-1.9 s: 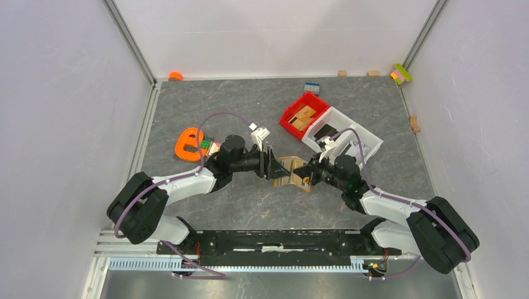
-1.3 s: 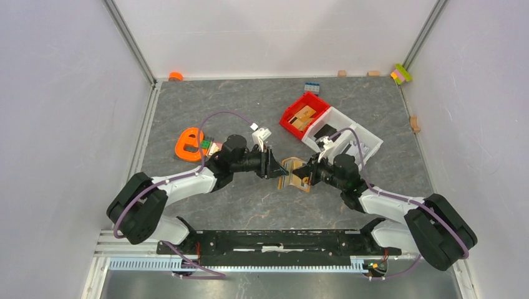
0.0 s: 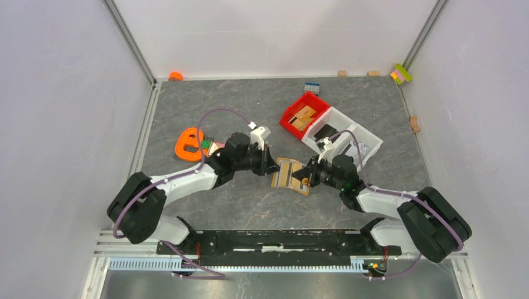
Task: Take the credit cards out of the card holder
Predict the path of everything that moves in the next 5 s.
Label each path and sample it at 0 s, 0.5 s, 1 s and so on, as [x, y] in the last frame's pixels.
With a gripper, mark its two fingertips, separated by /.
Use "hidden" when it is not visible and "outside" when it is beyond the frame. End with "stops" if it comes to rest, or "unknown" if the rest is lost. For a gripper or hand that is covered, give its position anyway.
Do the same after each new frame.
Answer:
tan card holder: [292, 175] [288, 176] [287, 176] [279, 174] [276, 174] [278, 176] [280, 177] [283, 174] [286, 169] stops
black credit card: hidden hidden hidden hidden hidden [283, 177] [285, 178] [290, 175] [295, 171] stops
robot's left gripper: [280, 168]/[280, 168] [278, 167]/[282, 169] [280, 169]/[283, 169] [273, 166]/[273, 166] [268, 169]/[268, 169] [275, 170]/[275, 170] [274, 173]/[274, 173] [278, 167]/[278, 167] [281, 162]/[281, 162] stops
robot's right gripper: [293, 174]/[293, 174] [290, 174]/[290, 174] [290, 174]/[290, 174] [287, 173]/[300, 169] [286, 176]/[299, 170] [282, 178]/[295, 173] [287, 172]/[300, 167] [292, 166]/[296, 163] [286, 169]/[288, 166] stops

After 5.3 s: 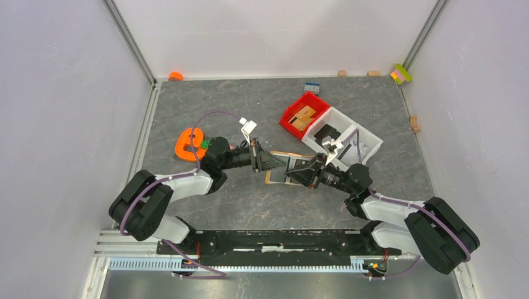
tan card holder: [288, 168] [287, 169] [286, 169] [286, 170] [284, 167] [283, 166] [282, 167] [281, 166] [281, 166] [280, 165] [272, 163]
black credit card: [297, 169] [295, 172] [293, 173] [293, 173] [286, 170] [285, 169] [285, 170] [287, 170] [289, 169] [291, 168] [296, 163]
robot's left gripper: [286, 164]/[286, 164] [288, 165]/[288, 167] [287, 164]/[287, 164] [288, 165]/[288, 165] [285, 163]/[286, 163] [281, 161]/[281, 161] [281, 162]/[281, 162] [280, 160]/[280, 160] [277, 158]/[277, 158] [280, 159]/[280, 159] [276, 155]/[276, 155]

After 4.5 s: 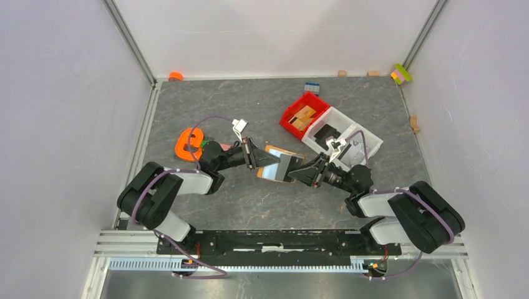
tan card holder: [280, 165] [272, 163] [266, 163] [265, 166] [266, 166] [266, 166] [267, 165] [268, 164] [274, 162] [277, 160] [279, 161]
black credit card: [291, 168] [297, 162] [306, 150] [316, 137] [320, 136] [324, 136] stops
black credit card: hidden hidden [274, 167] [273, 169] [273, 169] [273, 169] [274, 169] [275, 168] [284, 165] [288, 162] [289, 163]
robot's left gripper: [280, 159]/[280, 159] [275, 154]/[275, 154] [264, 159]/[264, 159] [263, 159]/[263, 159] [263, 159]/[263, 159] [263, 159]/[263, 159] [263, 159]/[263, 159] [265, 158]/[265, 158] [273, 154]/[273, 154] stops
robot's right gripper: [289, 172]/[290, 170] [294, 167]/[294, 167] [309, 157]/[309, 157] [318, 143]/[318, 143] [323, 141]/[323, 141] [325, 135]/[325, 135] [327, 124]/[331, 129] [309, 142]/[324, 145] [300, 162]/[309, 156] [295, 168]/[299, 161] [291, 173]/[293, 169]

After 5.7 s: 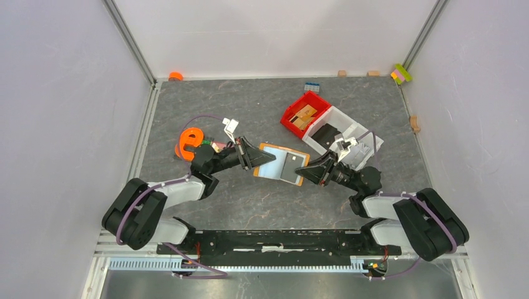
robot's left gripper: [275, 156]/[275, 156] [267, 150]/[272, 150] [258, 154]/[264, 154] [275, 164]/[276, 164] [277, 163]/[280, 165] [278, 164]/[280, 165] [277, 163]/[281, 165] [275, 158]/[281, 161] [278, 160]/[278, 160] [277, 162]/[277, 162] [273, 158]/[273, 158]
robot's right gripper: [295, 169]/[295, 167] [295, 162]/[295, 162] [297, 159]/[297, 159] [296, 160]/[296, 160] [292, 161]/[292, 161] [290, 162]/[290, 162] [290, 161]/[290, 161] [288, 163]/[288, 163] [288, 164]/[288, 164] [289, 162]/[289, 161] [292, 159]/[292, 159]

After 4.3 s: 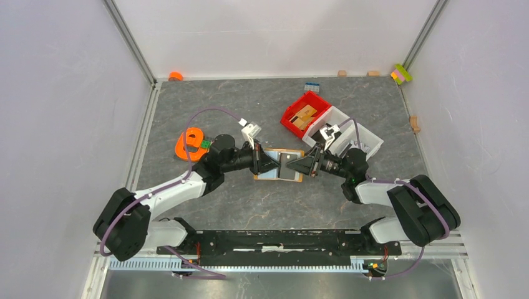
tan card holder: [279, 164] [277, 163] [277, 162] [279, 164] [281, 162] [282, 161] [283, 159] [283, 158] [282, 167] [282, 174] [283, 174]
black credit card: [288, 166] [284, 163] [282, 162] [285, 164] [287, 163] [284, 161] [281, 159] [278, 157] [270, 151] [268, 150] [279, 158]
robot's left gripper: [280, 163]/[280, 163] [273, 159]/[273, 159] [274, 160]/[274, 160] [278, 162]/[278, 162] [274, 156]/[276, 156] [279, 162]/[282, 163] [284, 166]/[284, 166] [275, 159]/[275, 159] [259, 150]/[259, 150] [265, 154]/[265, 154] [277, 162]/[277, 162]
robot's right gripper: [287, 164]/[287, 163] [291, 159]/[291, 159] [291, 160]/[293, 159] [289, 162]/[289, 162] [291, 160]/[291, 160] [291, 161]/[291, 161] [290, 161]/[291, 161] [293, 159]/[293, 159] [291, 164]/[294, 164] [294, 159]/[301, 157] [290, 162]/[295, 156]

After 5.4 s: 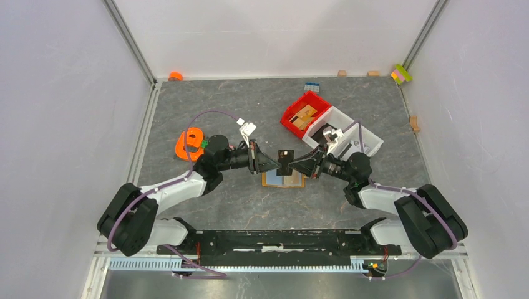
black credit card: [285, 163] [297, 156] [318, 141] [327, 134] stops
robot's left gripper: [281, 165]/[281, 165] [267, 158]/[275, 159] [259, 161]/[269, 161] [260, 166]/[269, 165] [263, 171]/[272, 171] [268, 172]/[274, 172] [268, 167]/[268, 167] [263, 164]/[263, 164] [262, 166]/[262, 166] [262, 166]/[263, 166] [265, 168]/[266, 168]
robot's right gripper: [289, 163]/[289, 162] [294, 158]/[294, 158] [318, 142]/[318, 142] [328, 135]/[328, 135] [325, 126]/[332, 130] [313, 148]/[324, 150] [303, 160]/[316, 159] [296, 166]/[310, 164] [295, 165]/[298, 164] [294, 162]/[294, 162] [287, 170]/[290, 169]

